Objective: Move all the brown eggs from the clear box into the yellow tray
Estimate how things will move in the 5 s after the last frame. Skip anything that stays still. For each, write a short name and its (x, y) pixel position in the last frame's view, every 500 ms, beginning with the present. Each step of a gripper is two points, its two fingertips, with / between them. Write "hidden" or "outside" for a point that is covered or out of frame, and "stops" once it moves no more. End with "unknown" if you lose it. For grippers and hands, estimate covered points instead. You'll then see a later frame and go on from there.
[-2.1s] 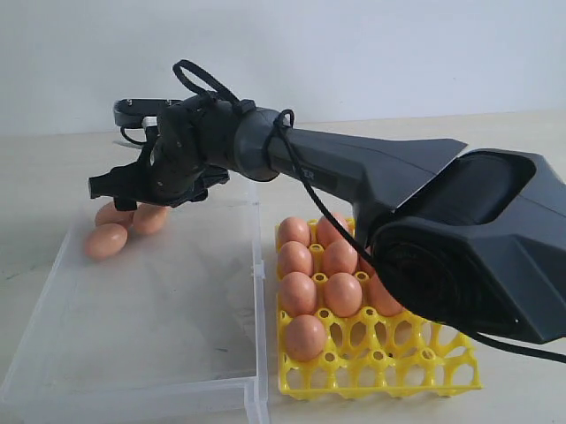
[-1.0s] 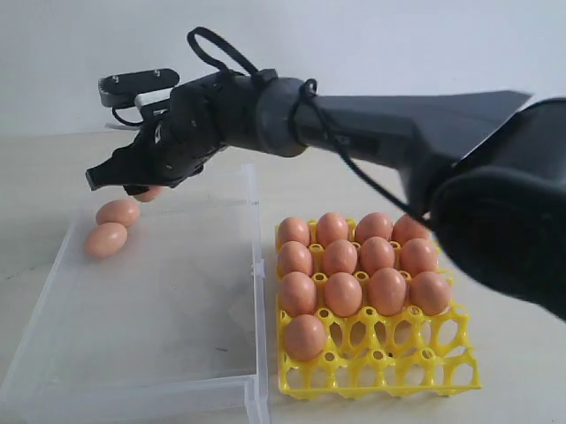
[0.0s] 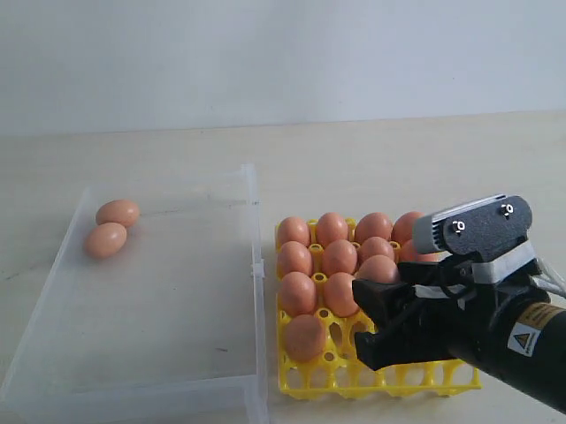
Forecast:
brown egg: (378, 276) (365, 291) (350, 307) (351, 335) stops
brown egg: (105, 240) (105, 240) (105, 240) (105, 240) (105, 240) (105, 240) (105, 240) (107, 240) (111, 239) (163, 220) (176, 214)
robot's right gripper: (353, 289)/(397, 271) (333, 297)/(376, 283) (329, 319)/(370, 303) (307, 252)/(310, 250) (98, 205)/(148, 193) (73, 232)/(125, 227) (89, 238)/(138, 232) (85, 231)/(134, 225) (89, 234)/(133, 229) (168, 205)/(169, 204) (166, 201)/(171, 198)

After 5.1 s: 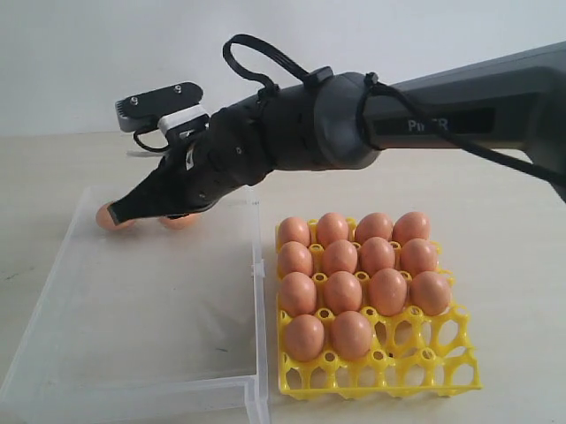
brown egg: (179, 213) (173, 212) (168, 212) (163, 211) (160, 212) (165, 219) (164, 216) (162, 211) (163, 213) hidden hidden
robot's right gripper: (158, 203)/(173, 197) (127, 191)/(175, 185) (121, 201)/(167, 198) (148, 203)/(191, 200) (139, 205)/(182, 203) (143, 236)/(186, 230) (149, 226)/(190, 211) (137, 203)/(175, 184) (139, 220)/(176, 202) (140, 230)/(172, 213) (174, 182)/(215, 164)

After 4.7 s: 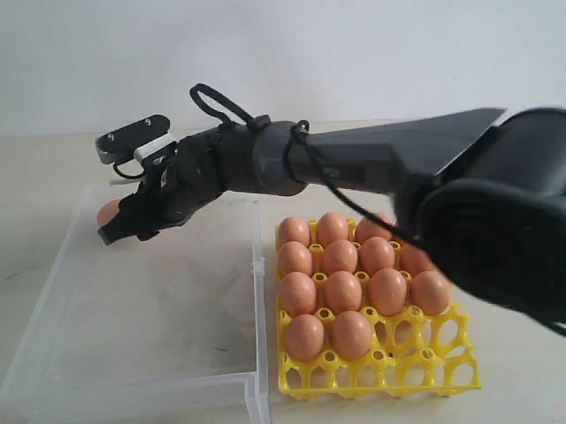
brown egg: hidden (351, 220) (380, 262) (394, 300) (395, 321) (400, 335) stops
robot's right gripper: (132, 225)/(165, 206) (248, 199)/(291, 180) (364, 285)/(408, 272) (370, 312)/(413, 302) (368, 319)/(421, 310) (324, 222)/(324, 222) (133, 193)/(167, 170) (91, 193)/(139, 196) (96, 190)/(142, 194) (106, 208)/(147, 209) (109, 239)/(149, 220)

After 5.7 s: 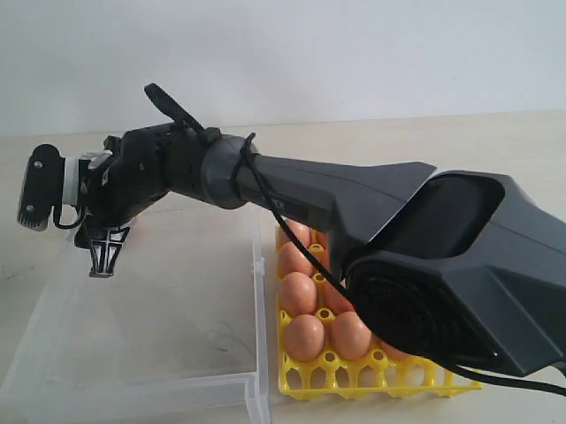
brown egg: (118, 214) hidden hidden (114, 212) (127, 201) (207, 180) (324, 238) (441, 297) (443, 315) (445, 333) (445, 333)
robot's right gripper: (84, 243)/(90, 201) (95, 236)/(101, 195) (112, 228)/(119, 189) (112, 230)/(120, 192) (106, 225)/(116, 191) (191, 177)/(223, 147) (384, 278)/(425, 252) (425, 314)/(468, 292) (411, 316)/(454, 298) (436, 250)/(443, 247) (362, 153)/(362, 152)

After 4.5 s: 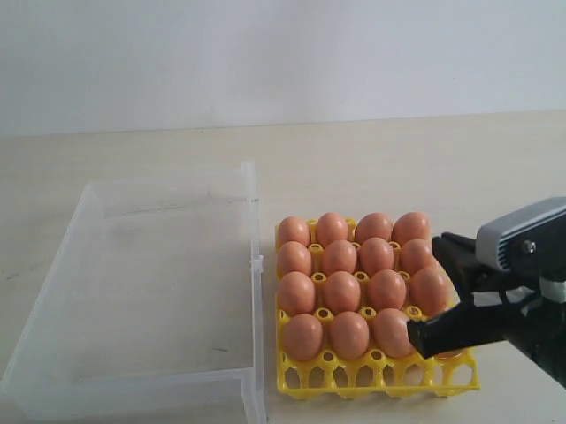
robot's right gripper: (436, 250)/(443, 247) (362, 153)/(362, 152) (459, 229)/(460, 229) outside outside outside outside outside outside outside outside

